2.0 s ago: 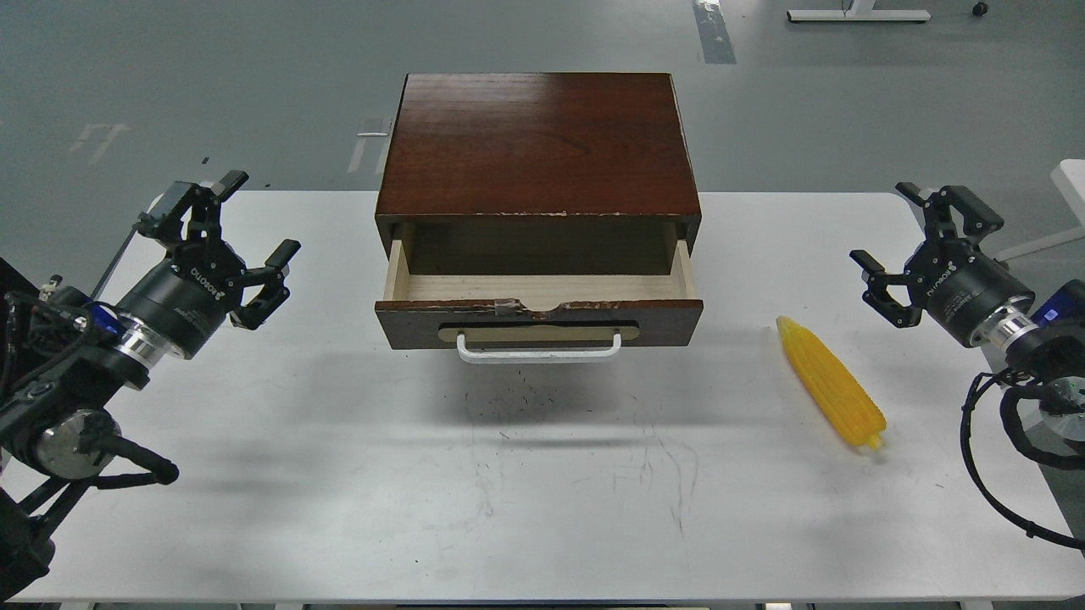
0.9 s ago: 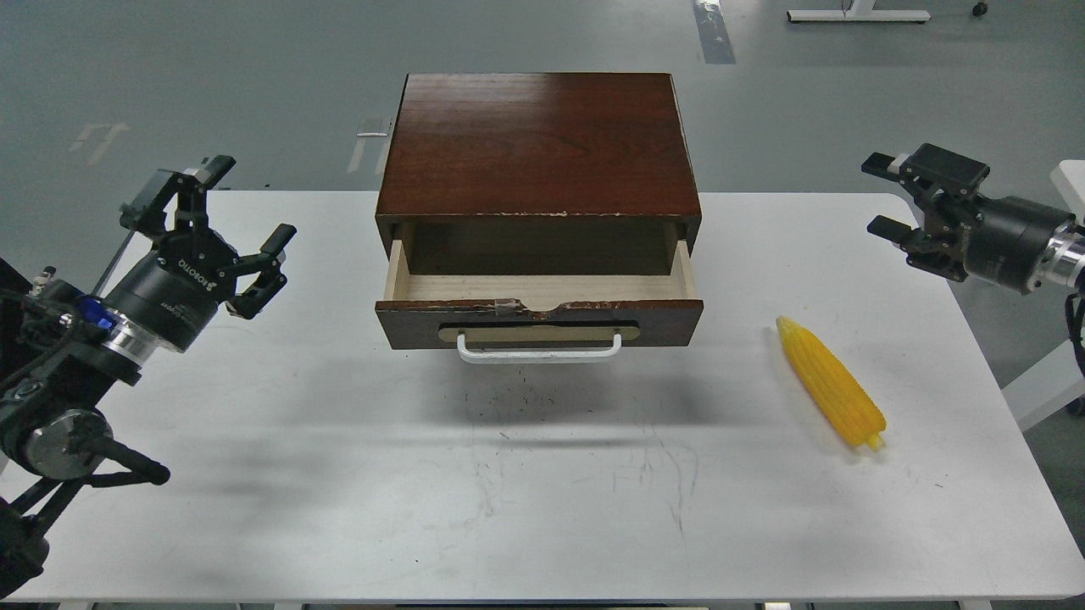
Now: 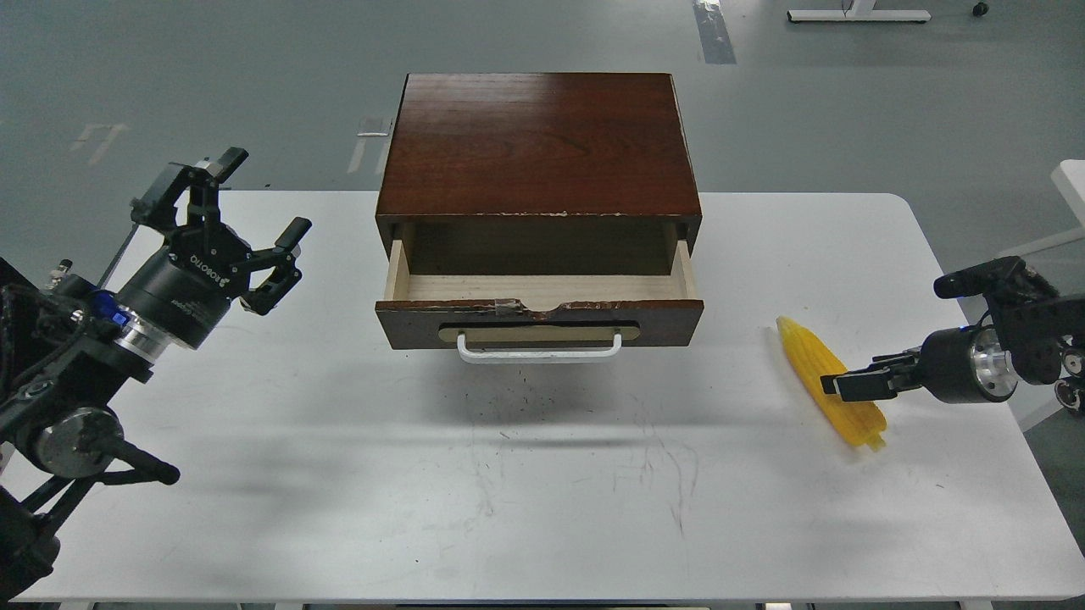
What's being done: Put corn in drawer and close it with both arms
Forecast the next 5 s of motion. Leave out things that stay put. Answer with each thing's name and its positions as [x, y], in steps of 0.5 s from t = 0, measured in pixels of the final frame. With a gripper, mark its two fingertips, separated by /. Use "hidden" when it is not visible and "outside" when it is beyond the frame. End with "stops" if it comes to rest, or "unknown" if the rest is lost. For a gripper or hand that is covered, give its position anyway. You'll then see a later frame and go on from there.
yellow corn cob: [832, 383] [837, 381] [841, 248] [722, 111] [553, 182] [531, 247] [532, 254] [540, 268] [542, 281] stops
robot's left gripper: [215, 142]/[281, 204] [214, 142]/[280, 204] [215, 142]/[282, 205] [213, 135]/[281, 199] [202, 128]/[271, 192] [199, 126]/[269, 190] [199, 126]/[269, 190] [199, 126]/[269, 190] [204, 136]/[274, 199] [214, 150]/[282, 212] [219, 164]/[286, 224]
robot's right gripper: [826, 377]/[873, 362] [839, 393]/[841, 393] [841, 262]/[844, 261] [715, 130]/[718, 128] [573, 199]/[574, 195] [555, 265]/[560, 243] [553, 284]/[566, 231] [537, 197]/[571, 136] [727, 6]/[744, 61] [891, 156]/[849, 218] [870, 194]/[824, 253]

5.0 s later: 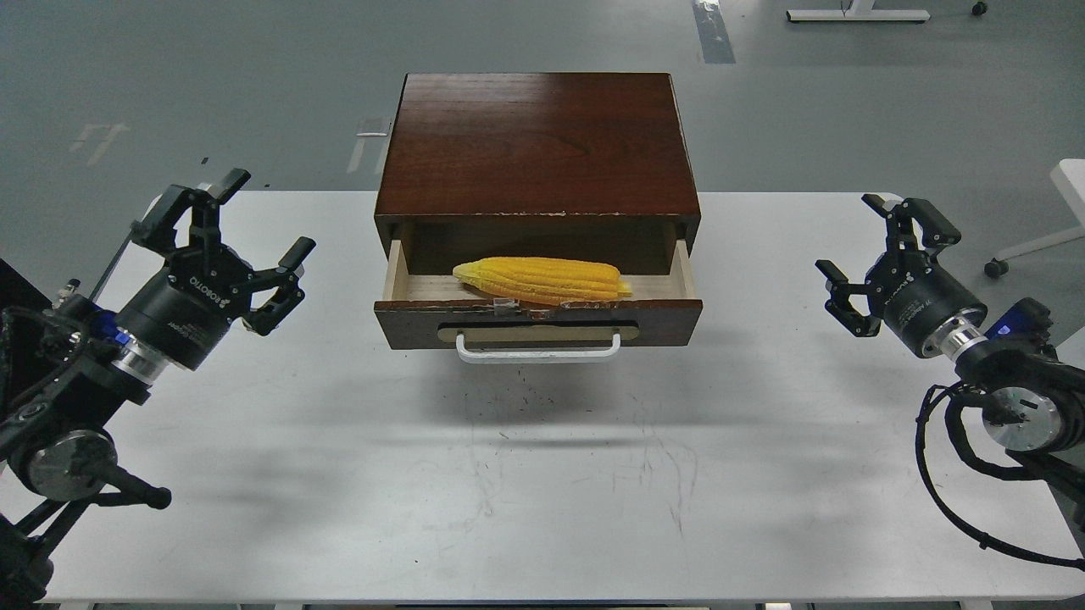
yellow corn cob: [542, 281] [542, 281] [542, 281] [542, 281] [542, 281] [542, 281] [542, 281] [539, 260] [537, 239] hidden hidden
wooden drawer with white handle: [539, 297] [539, 297] [539, 297] [539, 297] [539, 297] [539, 297] [539, 297] [534, 280] [537, 260] [536, 247] [537, 241]
robot's left gripper: [217, 163]/[285, 224] [298, 164]/[322, 214] [455, 281]/[455, 281] [520, 371]/[520, 371] [538, 392]/[538, 392] [515, 358]/[515, 358] [516, 347]/[516, 347] [499, 316]/[499, 316] [509, 294]/[509, 294] [497, 275]/[497, 275] [495, 263]/[495, 263]
robot's right gripper: [870, 194]/[824, 254] [870, 202]/[826, 261] [866, 215]/[824, 274] [865, 222]/[824, 280] [865, 231]/[824, 289] [865, 233]/[824, 291] [865, 235]/[825, 293] [865, 241]/[824, 299] stops

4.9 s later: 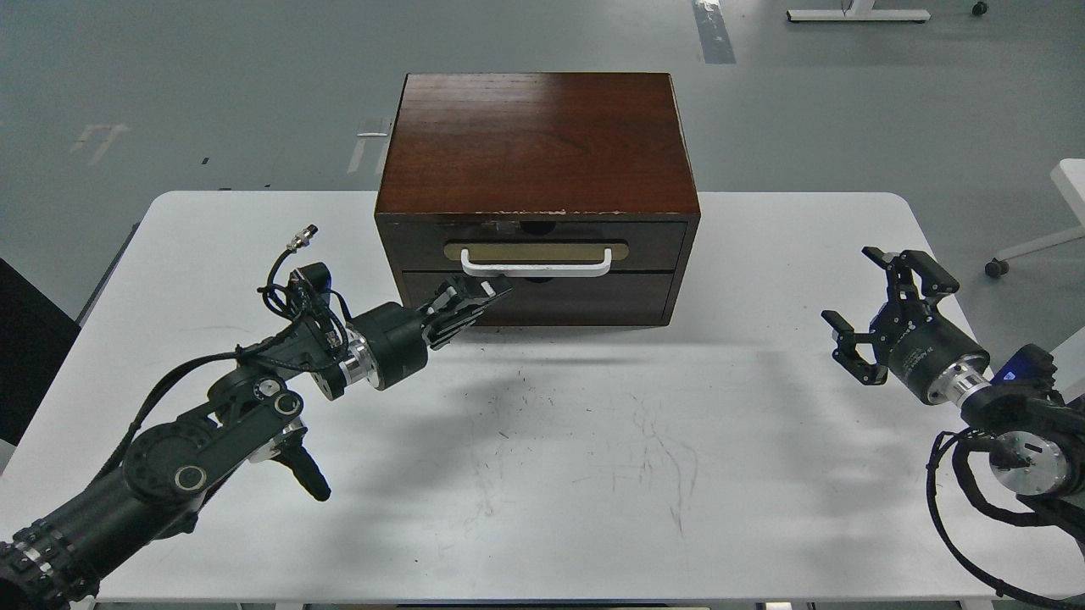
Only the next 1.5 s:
robot's left gripper: [495, 263]/[495, 263] [465, 257]/[463, 304] [244, 102]/[300, 174] [197, 202]/[246, 262]
robot's right gripper: [869, 247]/[829, 304] [870, 244]/[829, 302] [883, 224]/[838, 282] [894, 210]/[845, 266]

